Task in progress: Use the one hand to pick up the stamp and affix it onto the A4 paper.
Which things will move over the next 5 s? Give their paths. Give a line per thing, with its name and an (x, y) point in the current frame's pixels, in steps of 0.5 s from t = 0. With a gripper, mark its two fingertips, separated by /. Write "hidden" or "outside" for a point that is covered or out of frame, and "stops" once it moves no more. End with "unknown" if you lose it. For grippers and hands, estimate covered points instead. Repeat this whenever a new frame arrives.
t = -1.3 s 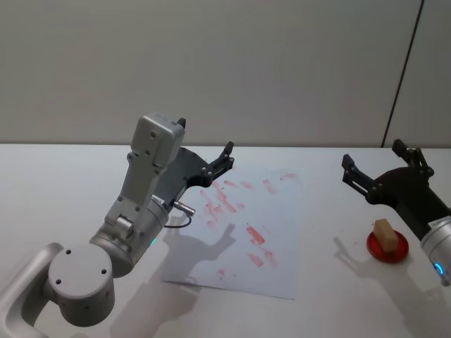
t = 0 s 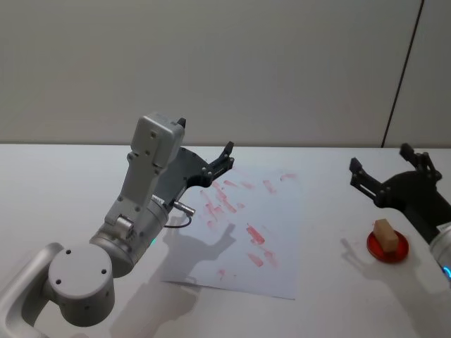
wooden stamp: (385, 235) (385, 235) (385, 235) (385, 235) (385, 235) (385, 235) (387, 235) (389, 234) (387, 223) (361, 193) (310, 185)
robot's right gripper: (352, 166)/(399, 151) (380, 187)/(428, 176) (389, 226)/(436, 215) (384, 243)/(429, 230) (377, 244)/(422, 231) (368, 239)/(411, 225) (372, 234)/(397, 225) (380, 231)/(389, 228) (379, 225)/(389, 222) (350, 188)/(360, 184) (297, 176)/(306, 172)

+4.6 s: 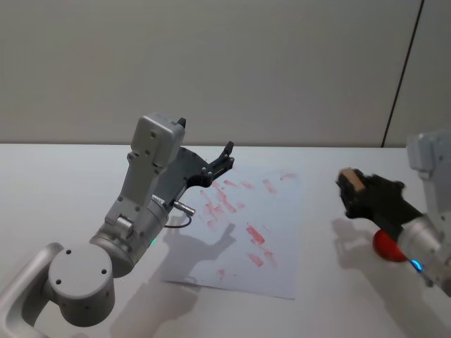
wooden stamp: (353, 186) (300, 184) (281, 204) (265, 219) (266, 205) (284, 166) (342, 172) (386, 181) (403, 201) (407, 218) (407, 226)
robot's right gripper: (340, 181)/(350, 178) (288, 179)/(297, 174) (263, 203)/(271, 198) (256, 218)/(264, 213) (255, 206)/(263, 202) (270, 151)/(279, 148) (334, 157)/(344, 154) (376, 176)/(386, 173) (393, 196)/(403, 193) (398, 216)/(408, 213) (396, 223)/(406, 219)

